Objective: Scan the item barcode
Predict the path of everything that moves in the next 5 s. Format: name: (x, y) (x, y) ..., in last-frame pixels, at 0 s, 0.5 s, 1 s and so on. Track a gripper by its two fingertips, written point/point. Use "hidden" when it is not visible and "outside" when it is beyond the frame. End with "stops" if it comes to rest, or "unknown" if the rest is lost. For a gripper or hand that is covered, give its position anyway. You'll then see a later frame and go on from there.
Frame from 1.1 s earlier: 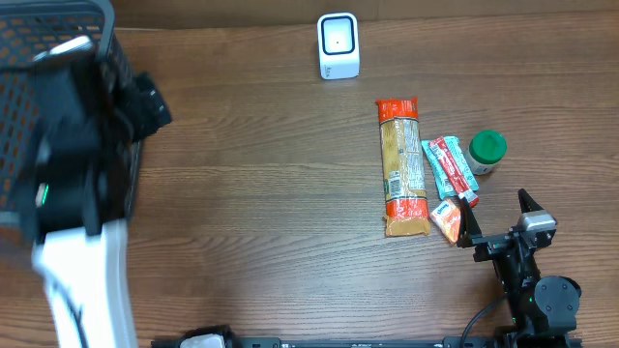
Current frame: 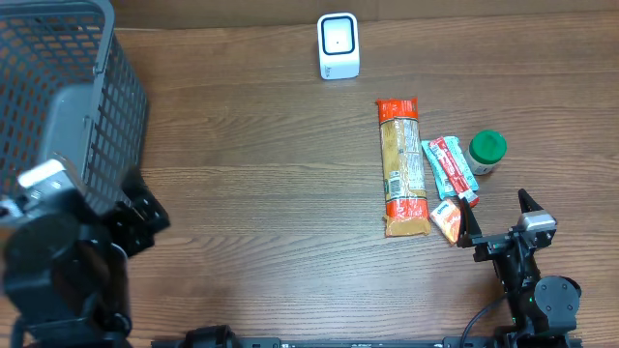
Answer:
left gripper: (64, 179)/(132, 168) (112, 222)/(168, 200) (123, 216)/(169, 180) (129, 213)/(172, 183) (140, 207)/(186, 185) (155, 196)/(217, 187) (175, 201)/(237, 198) stops

